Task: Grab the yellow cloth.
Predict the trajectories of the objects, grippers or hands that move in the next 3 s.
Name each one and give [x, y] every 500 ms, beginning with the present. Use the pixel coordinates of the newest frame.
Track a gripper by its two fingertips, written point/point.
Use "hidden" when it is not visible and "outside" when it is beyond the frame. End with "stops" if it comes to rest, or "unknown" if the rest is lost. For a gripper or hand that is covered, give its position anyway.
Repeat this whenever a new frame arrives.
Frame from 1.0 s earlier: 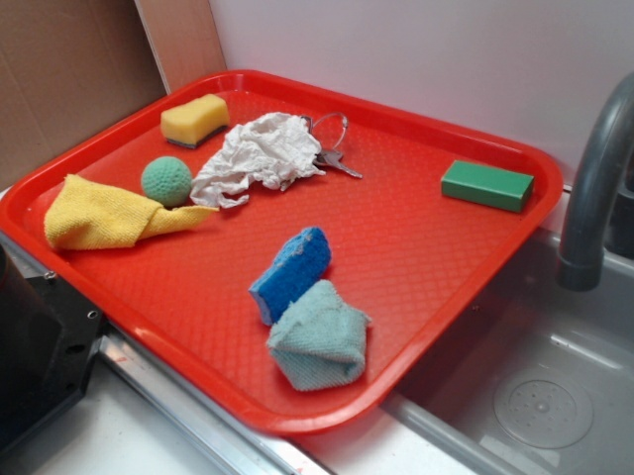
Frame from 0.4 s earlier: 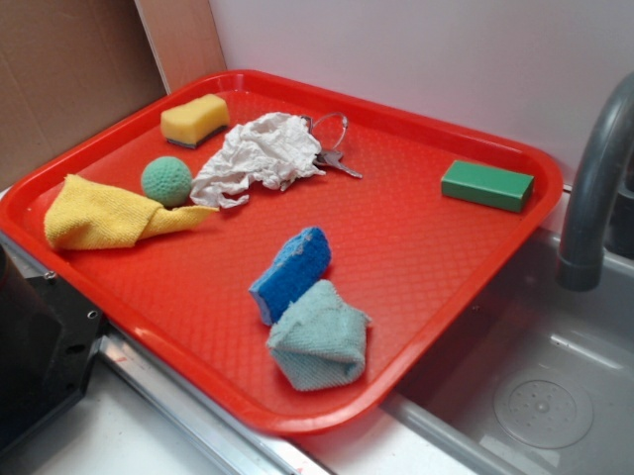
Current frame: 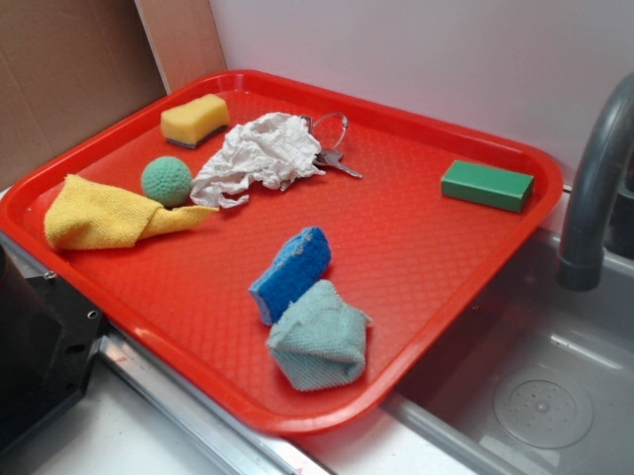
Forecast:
yellow cloth: [113, 215] [114, 217] [114, 220] [114, 207] [107, 136] [101, 65] [97, 22]
robot's right gripper: outside [21, 55]/[49, 78] [70, 141]/[92, 171] [93, 227]/[107, 256] [90, 234]/[98, 249] [109, 141]/[120, 150] outside

